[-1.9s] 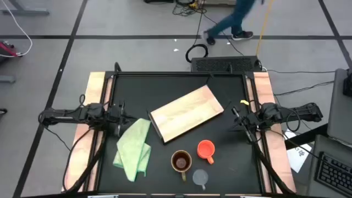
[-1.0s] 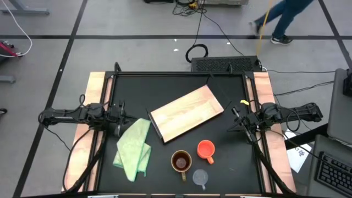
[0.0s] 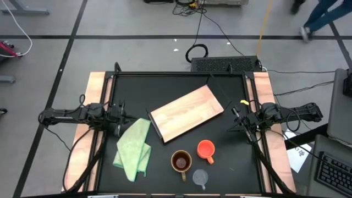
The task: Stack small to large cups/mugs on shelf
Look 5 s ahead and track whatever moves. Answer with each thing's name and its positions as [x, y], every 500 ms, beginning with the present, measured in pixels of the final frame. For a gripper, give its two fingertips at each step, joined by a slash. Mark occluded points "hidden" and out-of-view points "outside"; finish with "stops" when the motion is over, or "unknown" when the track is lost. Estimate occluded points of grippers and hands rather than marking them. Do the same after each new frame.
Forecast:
left gripper: [137, 119]/[137, 118] [136, 119]/[136, 117] [133, 113]/[133, 111] [133, 110]/[133, 109] [135, 112]/[135, 110] [148, 119]/[148, 117] [166, 128]/[166, 126] [178, 138]/[179, 134] [180, 147]/[183, 142] [179, 153]/[183, 147] [179, 155]/[182, 149]

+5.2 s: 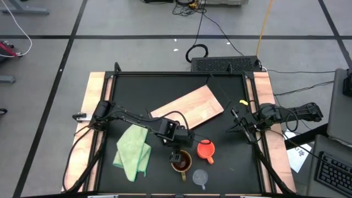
brown mug: [181, 162] [181, 162] [182, 160] [183, 158] [185, 153] [180, 140] [176, 127] [174, 119] [172, 118] [172, 120] [171, 122]
left gripper: [179, 156]/[181, 150] [179, 154]/[180, 151] [180, 152]/[181, 149] [181, 150]/[182, 147] [182, 145]/[183, 142] [178, 132]/[179, 129] [173, 119]/[175, 116] [171, 111]/[172, 108] [169, 110]/[170, 107] [168, 113]/[170, 110] [168, 114]/[169, 112]

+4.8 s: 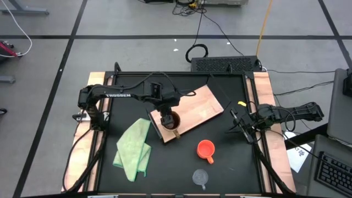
left gripper: [168, 114]/[169, 112] [168, 114]/[169, 112] [168, 115]/[169, 111] [167, 117]/[170, 109] [167, 114]/[171, 107] [166, 111]/[170, 105] [163, 111]/[165, 108] [155, 114]/[155, 112] [148, 117]/[148, 115] [147, 120]/[147, 118] [146, 122]/[146, 120]

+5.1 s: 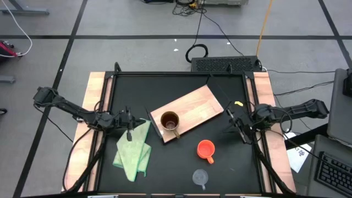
right gripper: [222, 130]/[223, 133] [213, 133]/[218, 140] [206, 136]/[209, 142] [204, 137]/[208, 143] [204, 138]/[207, 145] [203, 139]/[206, 146] [203, 140]/[205, 146] [204, 141]/[203, 145] [205, 142]/[204, 144] [205, 141]/[204, 143] [206, 139]/[205, 141]

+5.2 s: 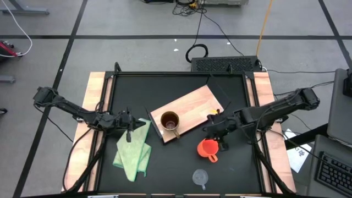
orange mug: [208, 149] [212, 148] [210, 144] [208, 140] [207, 131] [203, 121] [196, 113] [194, 112] [194, 113] stops
right gripper: [207, 138]/[206, 140] [212, 136]/[211, 138] [210, 132]/[210, 134] [209, 128]/[208, 130] [206, 120]/[206, 121] [201, 110]/[200, 112] [194, 103]/[193, 104] [192, 102]/[191, 104] [192, 103]/[191, 105] stops

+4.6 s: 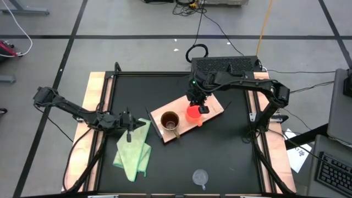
right gripper: [191, 105]/[190, 106] [190, 105]/[189, 107] [189, 105]/[188, 107] [188, 106]/[187, 108] [189, 107]/[188, 110] [188, 108]/[188, 110] [187, 106]/[189, 110] [190, 106]/[192, 108] [204, 114]/[206, 116] [210, 125]/[212, 127] [213, 136]/[215, 138]

